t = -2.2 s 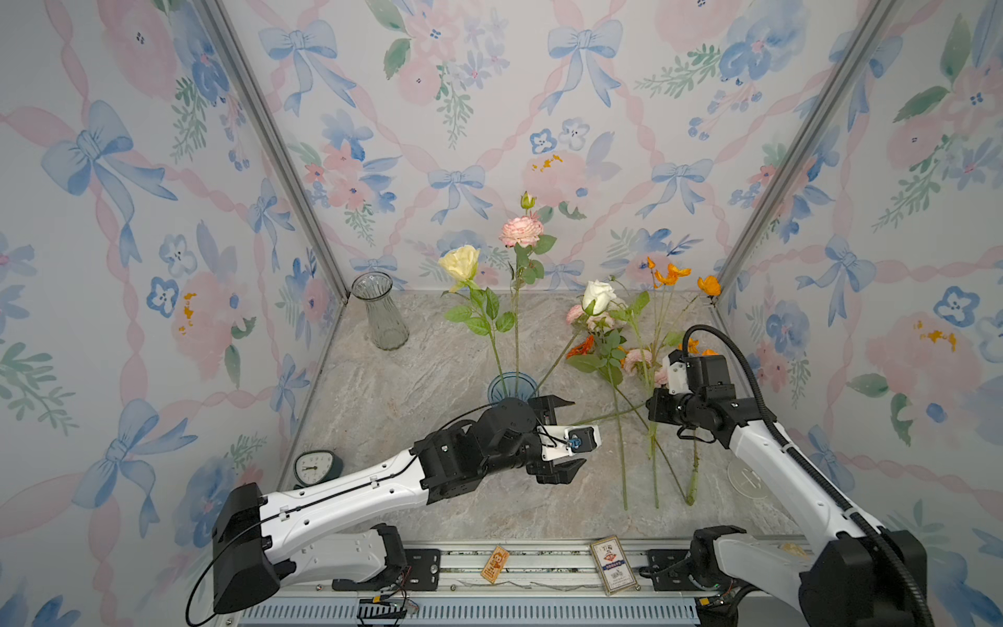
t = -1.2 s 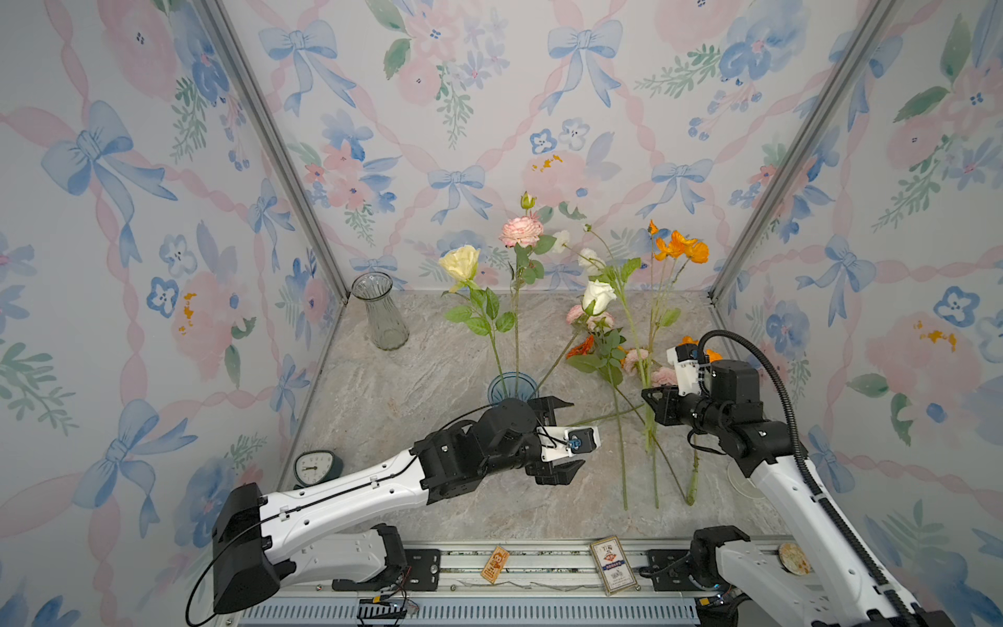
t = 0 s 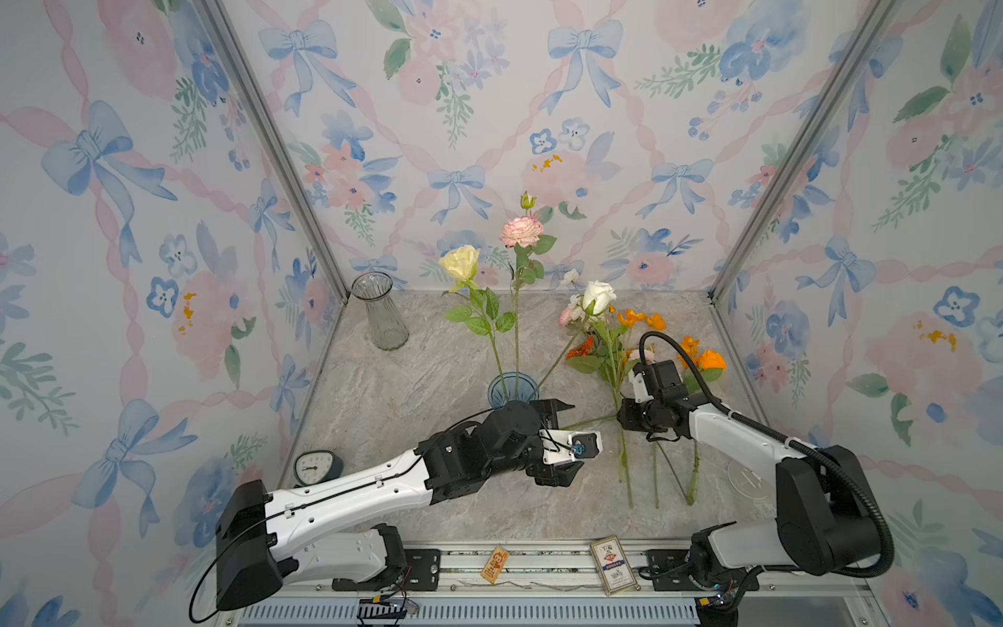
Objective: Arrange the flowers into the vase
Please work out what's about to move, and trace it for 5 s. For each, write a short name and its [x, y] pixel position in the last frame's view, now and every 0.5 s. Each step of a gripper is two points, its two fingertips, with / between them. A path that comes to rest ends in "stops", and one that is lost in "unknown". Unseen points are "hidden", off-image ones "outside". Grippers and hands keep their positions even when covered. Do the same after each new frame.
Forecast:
orange poppy spray: [630, 373] [630, 373] [628, 372] [634, 363] [652, 331] [661, 289] [665, 236] [566, 236] [491, 260] [465, 293] [454, 317]
white poppy spray: [603, 354] [603, 354] [601, 354] [614, 351] [663, 352] [691, 361] [680, 364] stops
robot's left gripper: [573, 408]/[580, 461] [572, 408]/[580, 460] [571, 407]/[579, 459] [571, 406]/[579, 458] [570, 406]/[578, 458] [565, 401]/[575, 454] [542, 380]/[562, 436] [500, 392]/[531, 438] [466, 389]/[506, 429] stops
robot's right gripper: [617, 417]/[628, 418] [613, 416]/[621, 416] [614, 414]/[618, 414] [620, 409]/[621, 409] [658, 381]/[659, 381] [648, 368]/[649, 368] [632, 351]/[633, 350] [539, 354]/[540, 353] [497, 355]/[498, 354] [495, 391]/[496, 389] [496, 401]/[498, 395]

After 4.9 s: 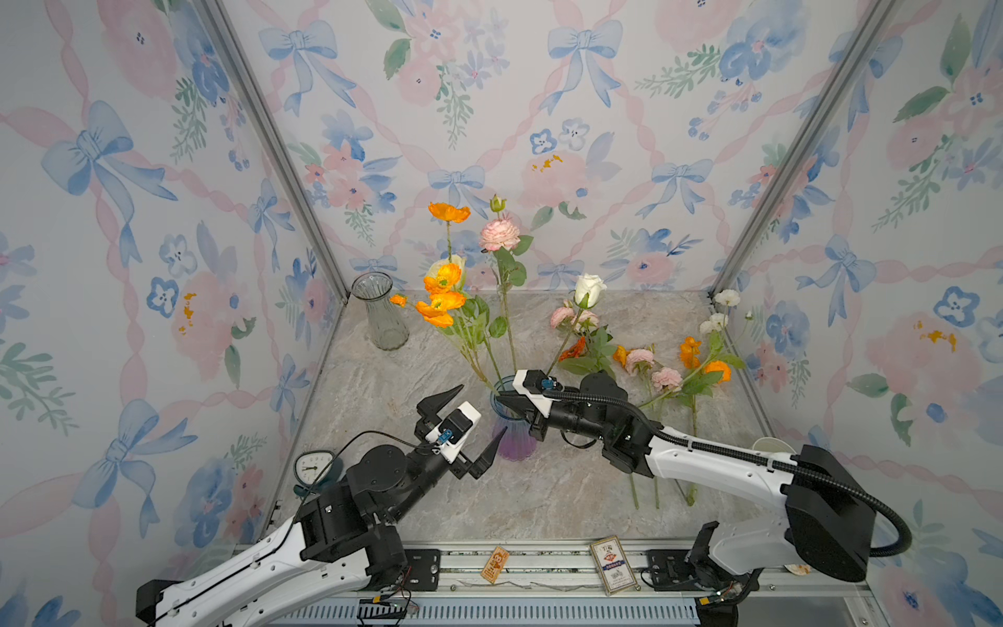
orange poppy spray: [456, 307] [451, 344] stops
white poppy spray: [683, 364] [683, 364] [683, 364] [683, 364] [683, 364] [683, 364] [683, 364] [682, 364] [683, 346] [698, 295] [690, 218]
robot's left gripper: [464, 387]/[505, 426] [464, 387]/[505, 425] [495, 398]/[526, 444] [569, 394]/[587, 449] [585, 428]/[591, 482] [575, 411]/[589, 462] [575, 408]/[590, 458] [575, 408]/[590, 459] [575, 408]/[590, 459] [569, 403]/[587, 454] [540, 399]/[567, 451]
robot's right gripper: [497, 398]/[498, 396] [496, 404]/[500, 393] [526, 403]/[543, 373] [627, 370]/[653, 374] [679, 364]/[691, 375] [680, 365]/[688, 375] [685, 368]/[693, 378] [681, 379]/[685, 383] [678, 369]/[679, 371] [683, 336]/[685, 337] [658, 299]/[661, 299]

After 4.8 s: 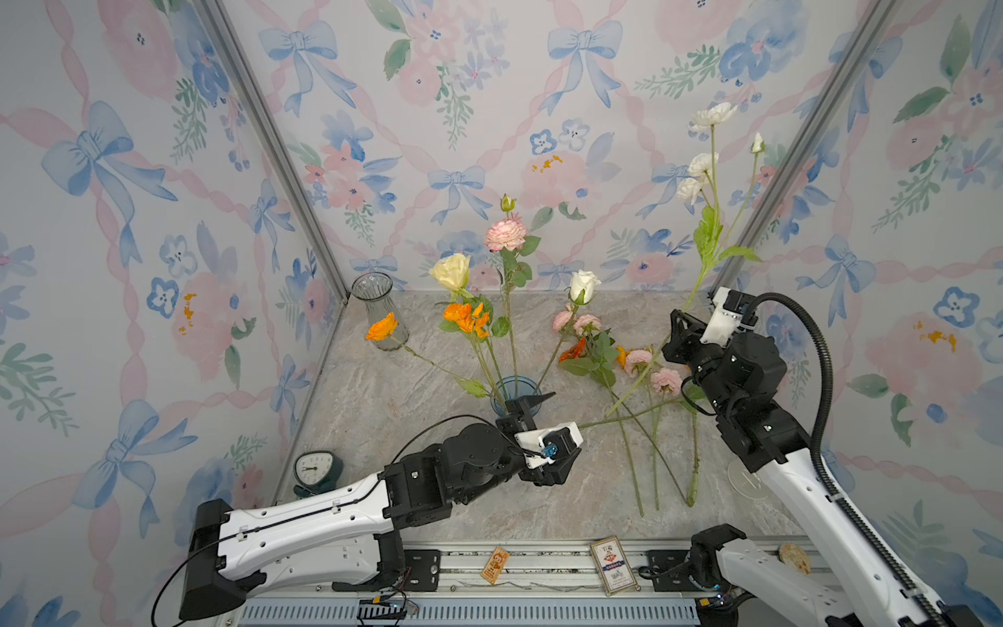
white poppy spray: [700, 243] [675, 180] [538, 235] [523, 274] [509, 313] [541, 390] [574, 446] [581, 463] stops
robot's left gripper: [554, 395]/[577, 447] [520, 406]/[552, 452] [497, 417]/[533, 458] [493, 422]/[528, 461] [492, 422]/[528, 461] [488, 417]/[525, 452] [482, 414]/[521, 444] [492, 415]/[529, 444] [491, 411]/[528, 437] [495, 403]/[531, 427] [505, 398]/[534, 420]
robot's right gripper: [674, 311]/[676, 312] [623, 301]/[625, 300] [545, 321]/[548, 320] [513, 359]/[515, 357] [521, 370]/[525, 368] [520, 379]/[538, 367] [523, 406]/[558, 372] [523, 436]/[549, 397] [548, 443]/[574, 410] [559, 453]/[584, 421] [551, 457]/[575, 426]

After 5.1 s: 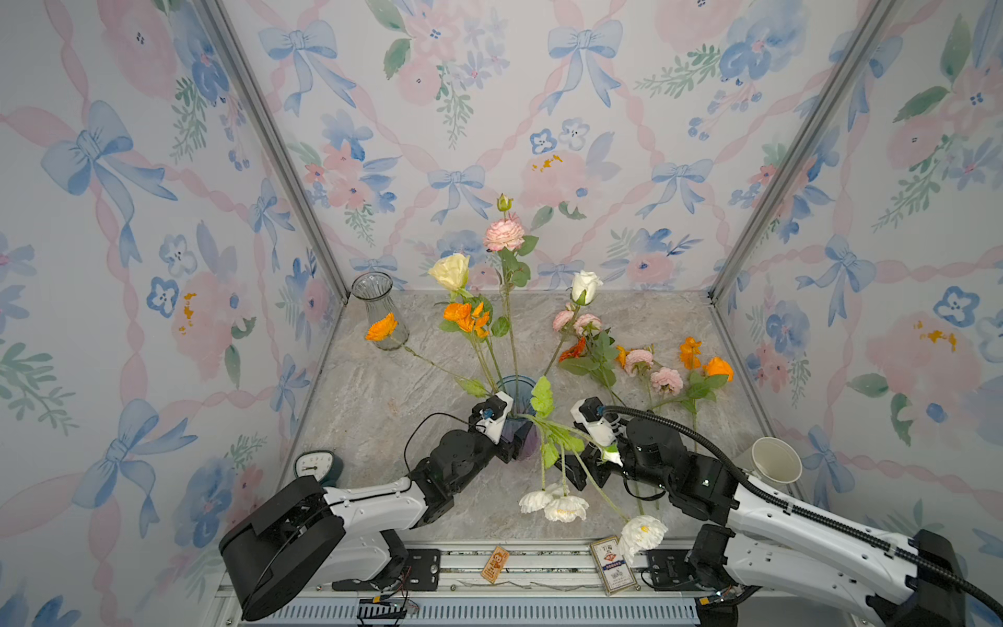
orange poppy spray: [451, 345] [464, 336] [464, 301] [458, 255] [461, 241] stops
white poppy spray: [577, 467] [571, 465] [581, 390] [557, 313] [559, 288] stops
blue and purple glass vase: [516, 417] [521, 407] [520, 363] [511, 311] [512, 301] stops
pale yellow rose: [475, 320] [487, 311] [491, 271] [486, 223] [492, 213] stops
pink peony stem with bud: [509, 285] [533, 275] [543, 241] [516, 193] [523, 185] stops
white rose: [561, 334] [583, 342] [585, 315] [561, 253] [559, 241] stops
robot's left gripper: [507, 399]/[533, 419] [517, 399]/[537, 419] [515, 337]/[536, 352] [501, 287]/[522, 296] [506, 282]/[526, 290] [501, 273]/[533, 286] [493, 299]/[525, 313] [424, 320]/[463, 321] [373, 317]/[412, 307] [360, 307]/[396, 296] [355, 297]/[391, 288]
robot's right gripper: [550, 457]/[575, 425] [552, 443]/[578, 414] [566, 402]/[598, 381] [567, 389]/[598, 370] [570, 387]/[601, 370] [574, 389]/[606, 372] [576, 397]/[608, 381] [565, 398]/[594, 382] [535, 406]/[562, 386] [528, 399]/[555, 380] [524, 397]/[552, 379]

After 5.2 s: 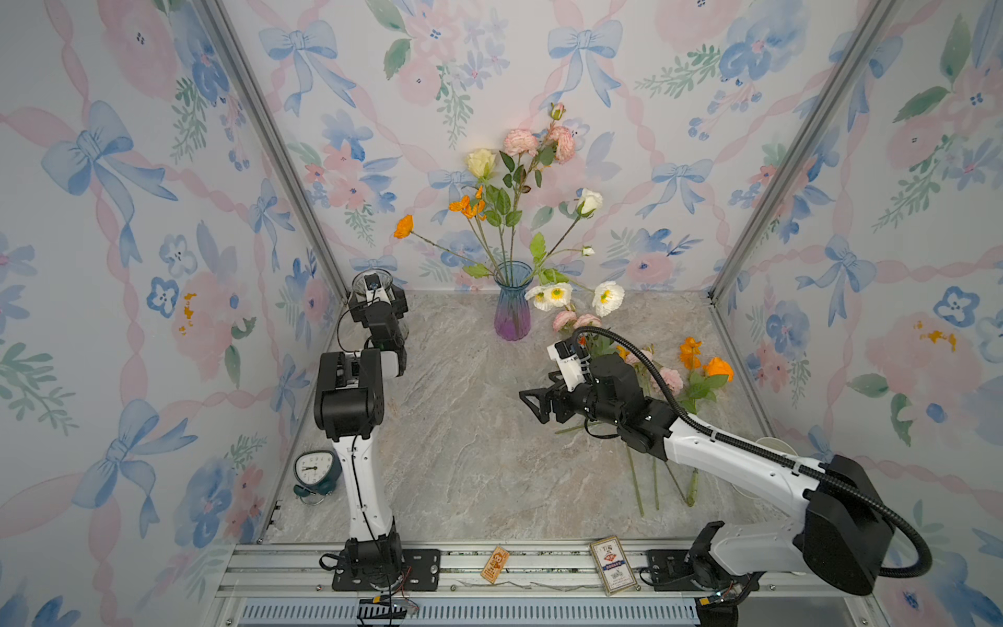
clear ribbed glass vase: [381, 309] [381, 304] [389, 321] [461, 345] [508, 397] [530, 417] [537, 418] [539, 417] [534, 418] [529, 419] [526, 420]
robot's left gripper: [356, 292]/[390, 285] [365, 287]/[390, 283] [377, 301]/[402, 300] [451, 322]/[478, 329] [506, 369]/[529, 386] [534, 390]/[554, 410] [539, 393]/[559, 415] [534, 385]/[563, 418] [516, 393]/[546, 428] [509, 391]/[540, 424] [502, 403]/[531, 435]
robot's right gripper: [520, 395]/[548, 377] [515, 400]/[542, 382] [517, 401]/[544, 382] [545, 413]/[572, 393] [571, 427]/[600, 408] [576, 430]/[607, 413] [576, 430]/[607, 413] [576, 430]/[606, 413] [608, 407]/[644, 405] stops

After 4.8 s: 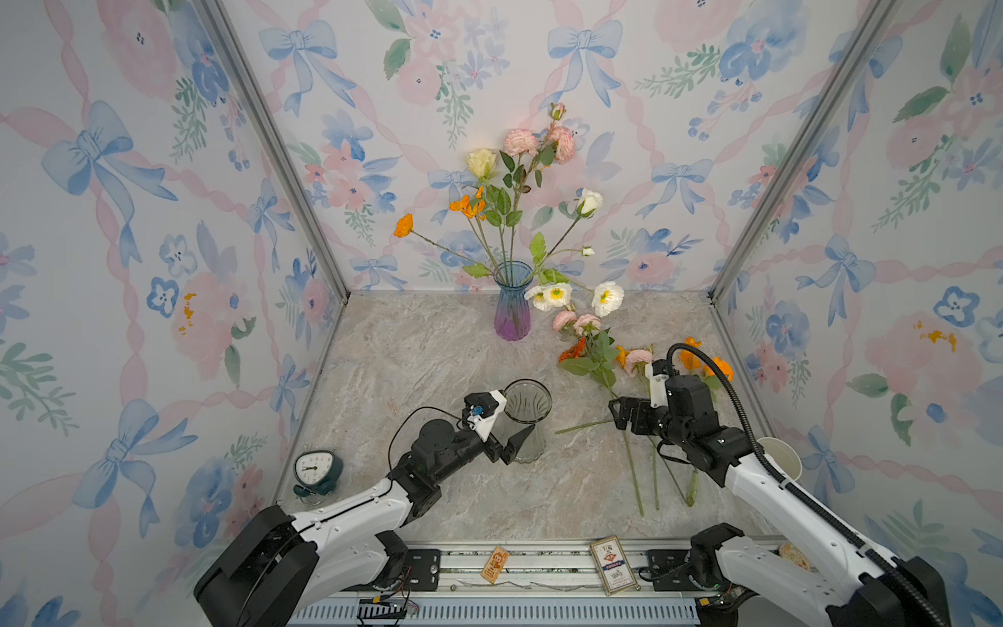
leafy pink ranunculus spray: [603, 386] [603, 386] [603, 386] [603, 386] [603, 386] [603, 386] [606, 383] [612, 378] [618, 373] [642, 345] [660, 331]
red-orange gerbera: [619, 401] [619, 401] [619, 401] [619, 401] [618, 402] [615, 403] [610, 402] [614, 398] [617, 394] [636, 373] [647, 364]
robot's left gripper: [504, 394]/[533, 427] [480, 405]/[514, 428] [459, 359]/[502, 380] [557, 362]/[578, 409] [558, 383]/[577, 435] [558, 382]/[576, 434] [557, 381]/[575, 433] [556, 381]/[575, 433] [555, 380]/[573, 432] [618, 418]/[629, 461] [640, 446]/[652, 471]
robot's right gripper: [611, 404]/[646, 406] [608, 401]/[641, 406] [611, 398]/[641, 403] [607, 401]/[625, 403] [606, 399]/[620, 399] [603, 401]/[614, 401] [606, 400]/[608, 400] [619, 378]/[620, 378] [618, 393]/[619, 393] [635, 372]/[637, 372] [655, 371]/[657, 371]

